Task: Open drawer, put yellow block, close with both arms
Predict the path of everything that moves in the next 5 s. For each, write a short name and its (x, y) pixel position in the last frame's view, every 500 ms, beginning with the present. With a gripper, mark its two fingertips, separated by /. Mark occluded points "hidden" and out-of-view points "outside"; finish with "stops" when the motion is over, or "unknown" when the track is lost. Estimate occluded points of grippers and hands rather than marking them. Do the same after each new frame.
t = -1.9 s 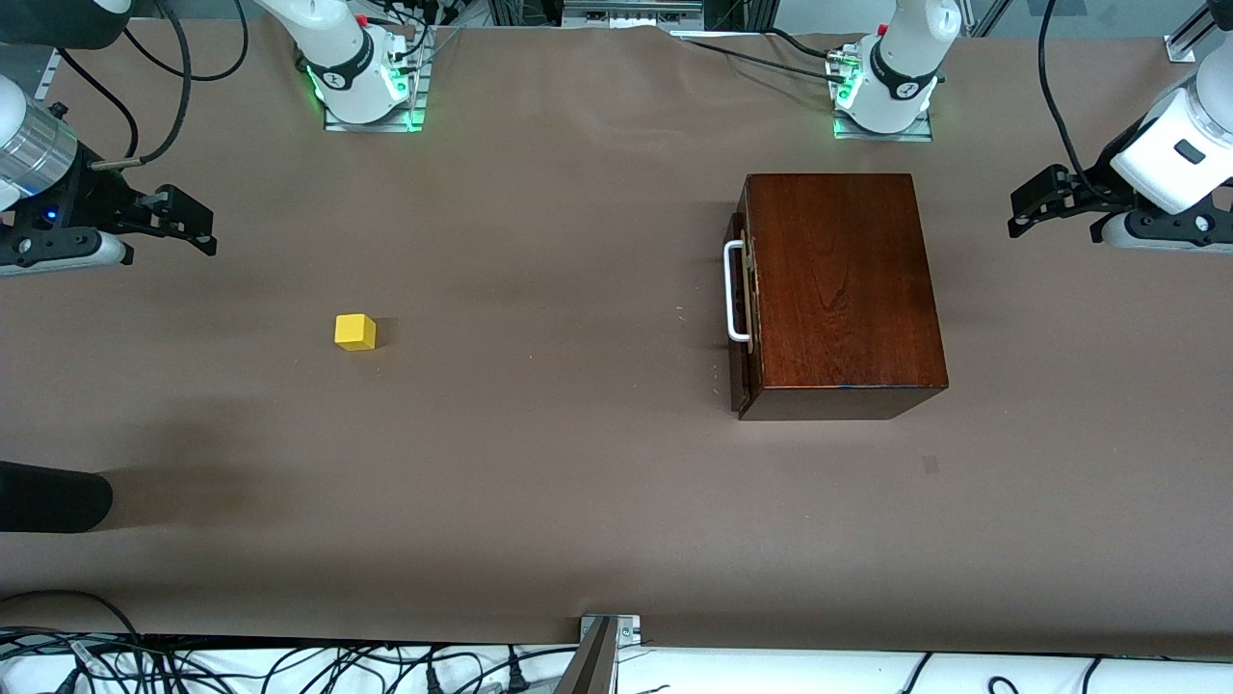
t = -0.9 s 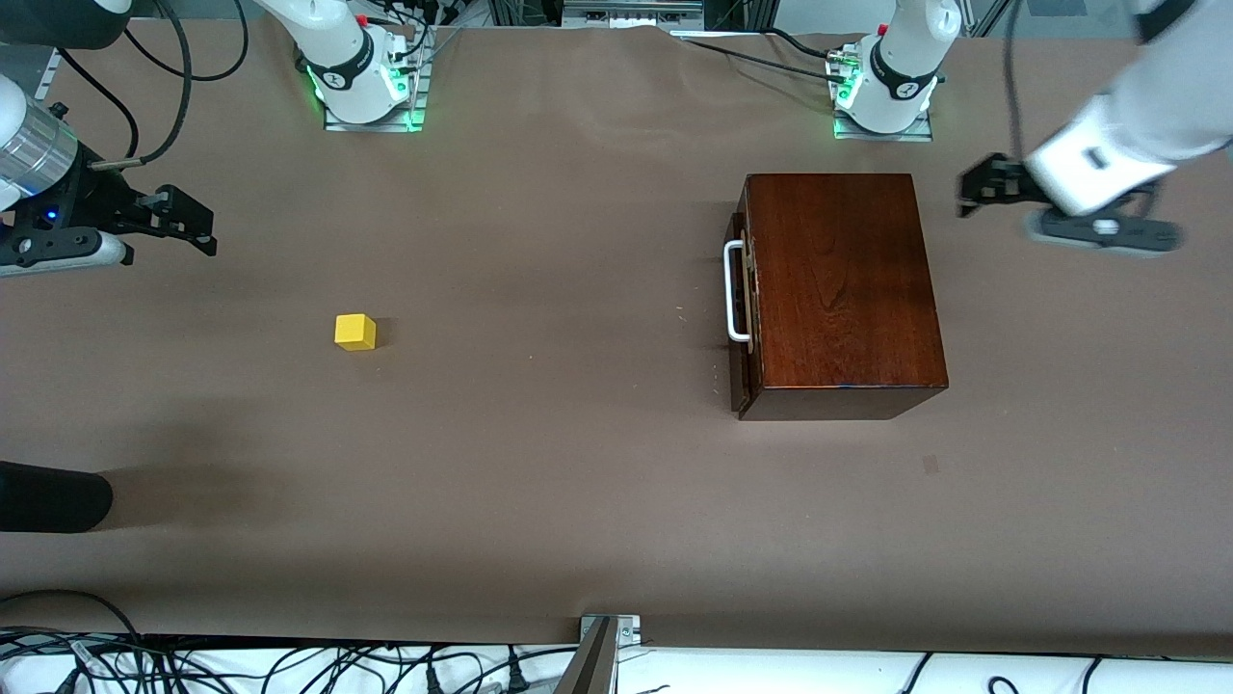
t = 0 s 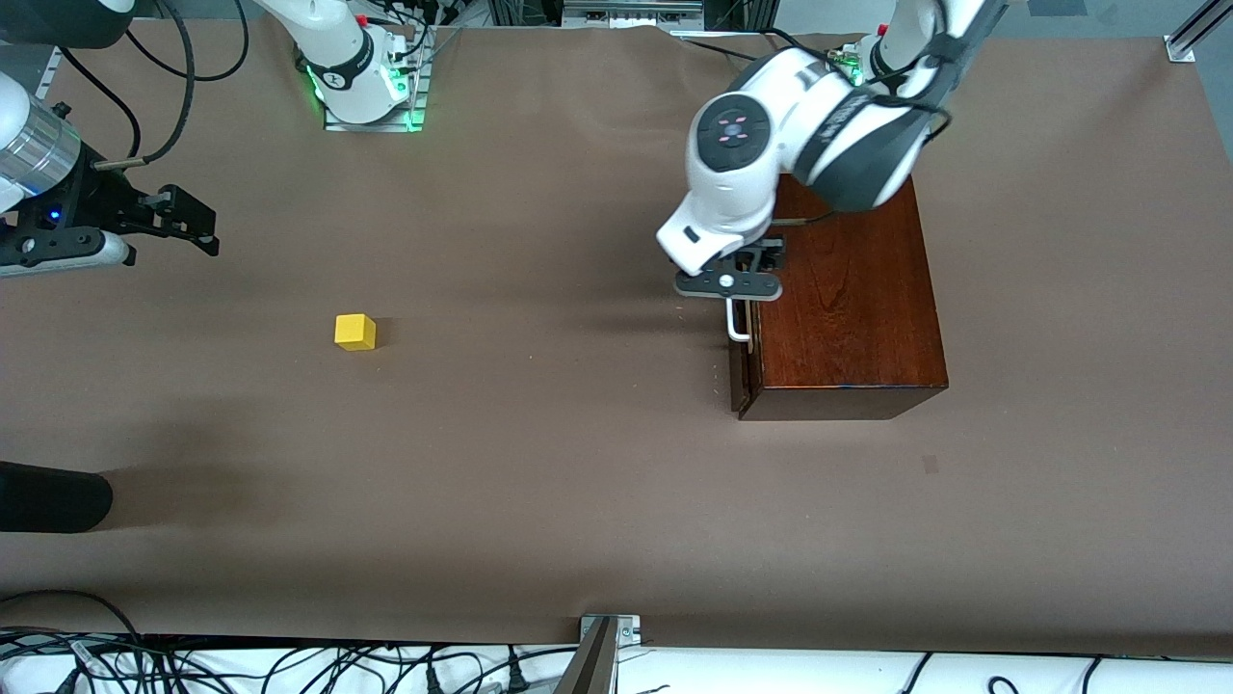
wooden drawer with white handle: (821, 293) (821, 293) (821, 293) (821, 293) (812, 293) (792, 293) (774, 293) (759, 293) stops
robot's left gripper: (699, 263)/(759, 266) (684, 268)/(741, 265) (682, 285)/(736, 278) (682, 294)/(735, 286) (665, 297)/(716, 288) (653, 301)/(705, 294) (627, 301)/(679, 294) (611, 303)/(663, 295) (607, 288)/(661, 282) (642, 267)/(703, 263) (819, 270)/(895, 275)
robot's right gripper: (136, 258)/(212, 250) (137, 258)/(212, 250) (137, 258)/(212, 250) (136, 258)/(212, 250) (136, 258)/(212, 250) (136, 258)/(212, 250) (136, 258)/(212, 250) (136, 258)/(212, 250) (136, 258)/(212, 250) (142, 262)/(217, 254) (229, 311)/(294, 300)

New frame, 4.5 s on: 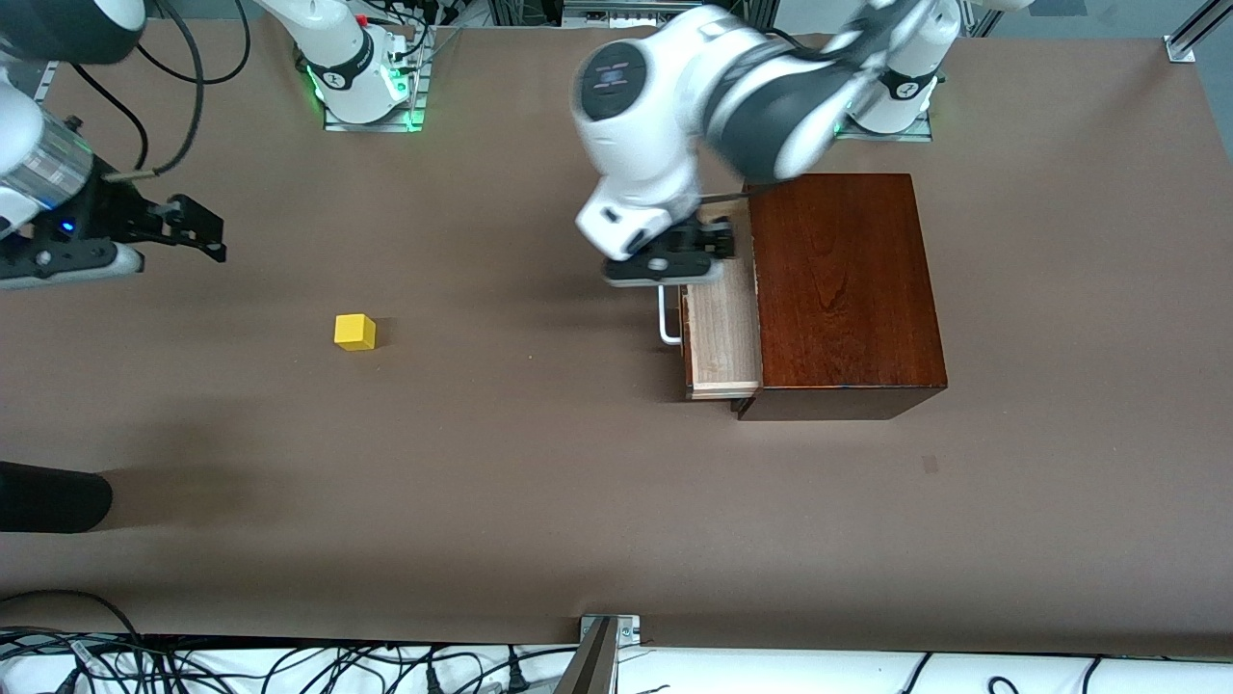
yellow block: (354, 332) (354, 332) (354, 332) (354, 332) (354, 333) (354, 335) (361, 336) (412, 333) (570, 288) (666, 256) (719, 241)
robot's left gripper: (652, 265)/(715, 262) (836, 269)/(913, 276) (949, 254)/(1021, 267) (1005, 229)/(1079, 237) (1025, 237)/(1102, 237) stops
robot's right gripper: (146, 265)/(221, 257) (232, 314)/(297, 304) (270, 330)/(328, 321) (298, 334)/(351, 326) (320, 338)/(369, 331) (336, 332)/(372, 328) (340, 339)/(369, 334) (393, 333)/(424, 316) (559, 293)/(580, 266) (692, 267)/(699, 240) (711, 258)/(712, 233)

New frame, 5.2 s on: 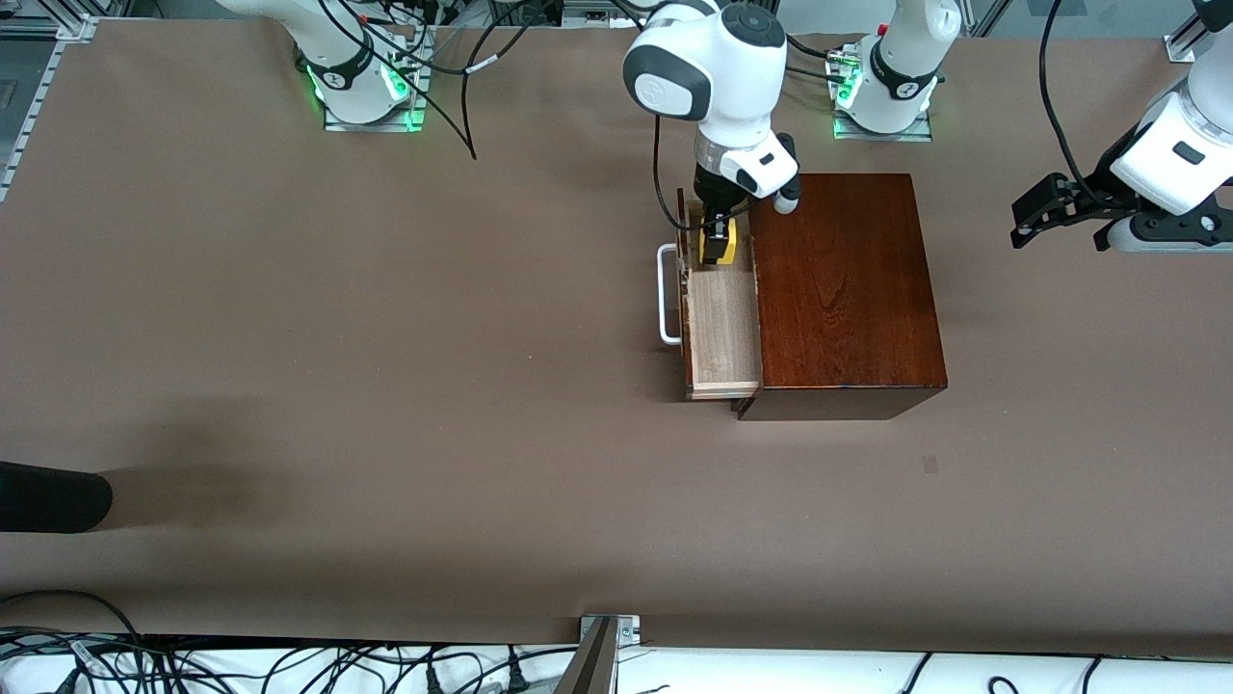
robot's left gripper: (1019, 238)/(1096, 239) (1019, 238)/(1096, 239) (1019, 238)/(1096, 239) (1019, 238)/(1096, 239) (1019, 238)/(1096, 239) (1018, 238)/(1095, 239) (1017, 238)/(1095, 239) (976, 232)/(1054, 239) (838, 220)/(902, 250) (678, 182)/(723, 228) (636, 200)/(660, 254)
robot's right gripper: (709, 263)/(709, 238) (705, 271)/(703, 246) (704, 277)/(703, 252) (709, 284)/(706, 245) (721, 258)/(720, 213) (574, 299)/(608, 246) (322, 340)/(397, 285) (186, 308)/(264, 269) (165, 288)/(238, 262) (156, 270)/(231, 256) (144, 268)/(223, 254)

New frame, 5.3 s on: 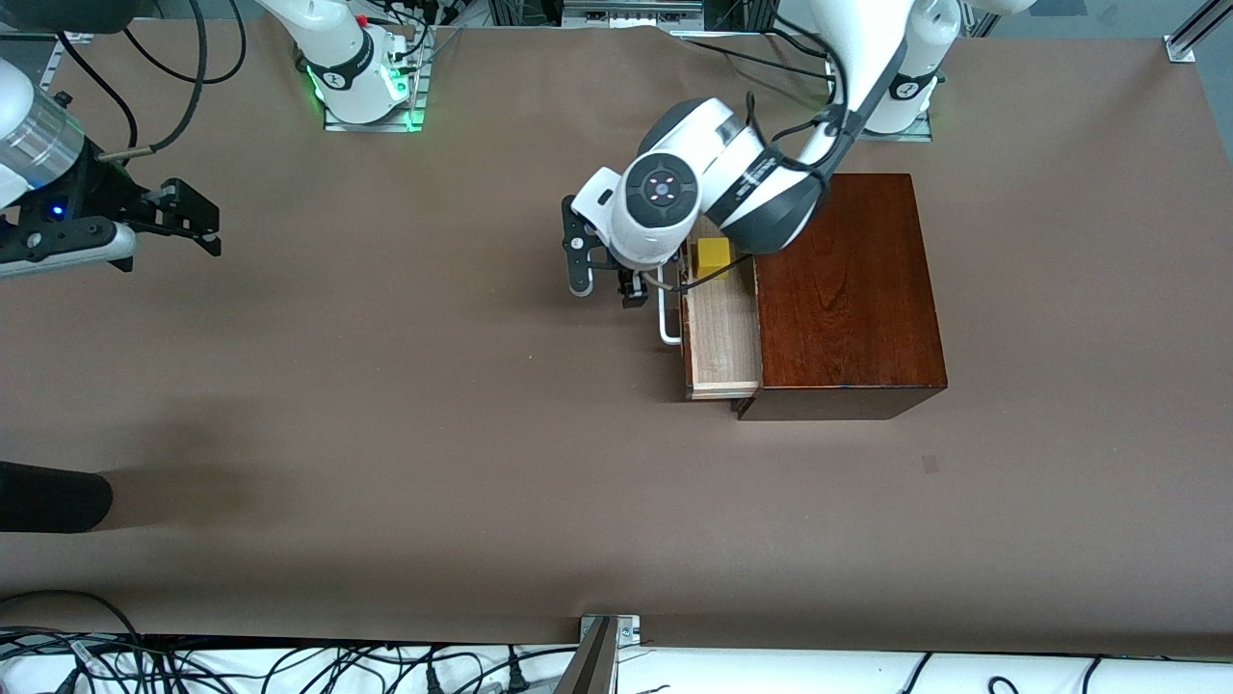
yellow block: (713, 256) (713, 256) (722, 256) (749, 256) hidden hidden hidden hidden hidden hidden hidden
wooden drawer with white handle: (755, 293) (755, 293) (765, 293) (794, 293) (821, 293) stops
robot's left gripper: (622, 234)/(629, 290) (632, 249)/(622, 299) (662, 260)/(651, 309) (692, 262)/(685, 313) (721, 280)/(720, 333) (714, 270)/(714, 324) (759, 254)/(778, 315) (929, 267)/(972, 325) (992, 310)/(1065, 348) (1045, 281)/(1122, 288) (1047, 245)/(1123, 245)

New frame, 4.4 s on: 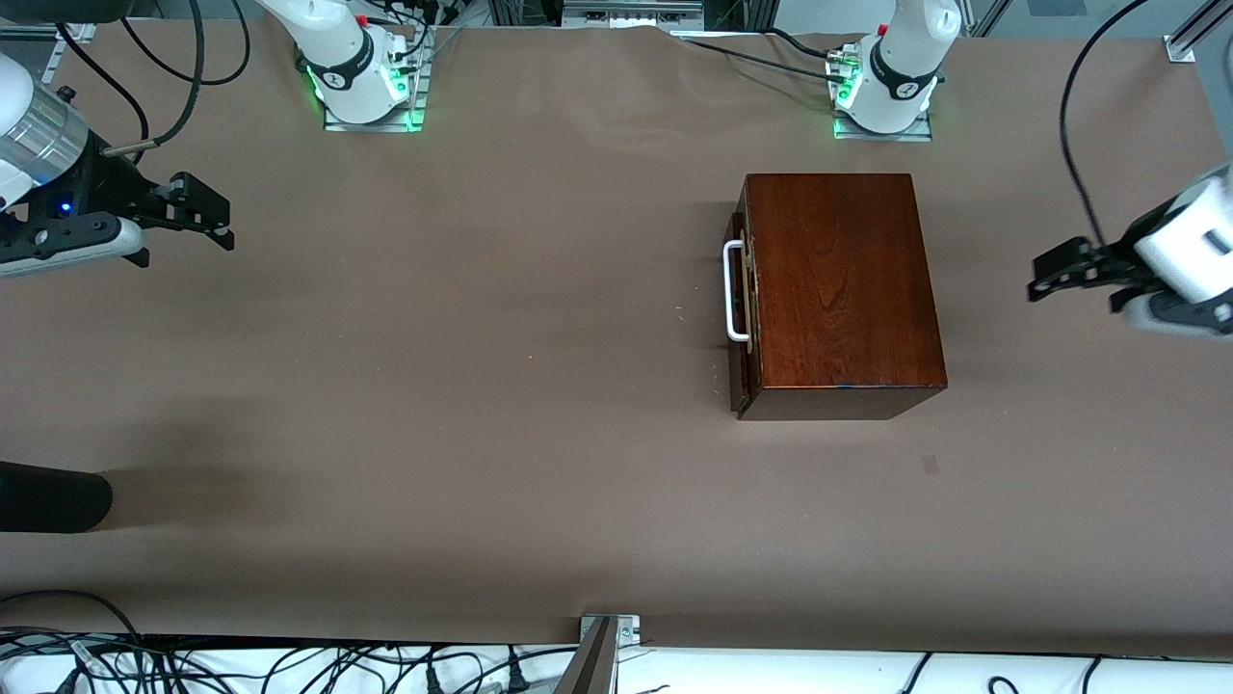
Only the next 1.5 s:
robot's left gripper: (1033, 290)/(1109, 302) (1047, 253)/(1123, 253) (1043, 232)/(1120, 233) (1035, 233)/(1111, 234)

